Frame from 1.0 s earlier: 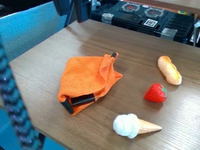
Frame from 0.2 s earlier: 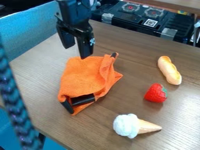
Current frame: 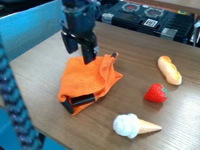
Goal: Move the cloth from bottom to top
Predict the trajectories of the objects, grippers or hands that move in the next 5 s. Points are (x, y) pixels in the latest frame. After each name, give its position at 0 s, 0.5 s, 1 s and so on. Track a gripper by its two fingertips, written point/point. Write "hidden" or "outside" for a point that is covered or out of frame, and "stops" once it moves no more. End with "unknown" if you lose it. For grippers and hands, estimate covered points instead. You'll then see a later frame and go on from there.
orange cloth with black pieces: (87, 80) (87, 80) (89, 80) (100, 64) (105, 55) (105, 53) (94, 69) (85, 80) (85, 79) (99, 67) (106, 66)
black robot gripper: (73, 52)/(89, 63) (75, 66)/(90, 78) (77, 77)/(89, 89) (88, 61)/(102, 70) (93, 53)/(108, 60) (94, 52)/(109, 58) (82, 67)/(94, 77) (73, 76)/(84, 88) (73, 75)/(84, 87) (88, 64)/(101, 74) (96, 61)/(110, 70)

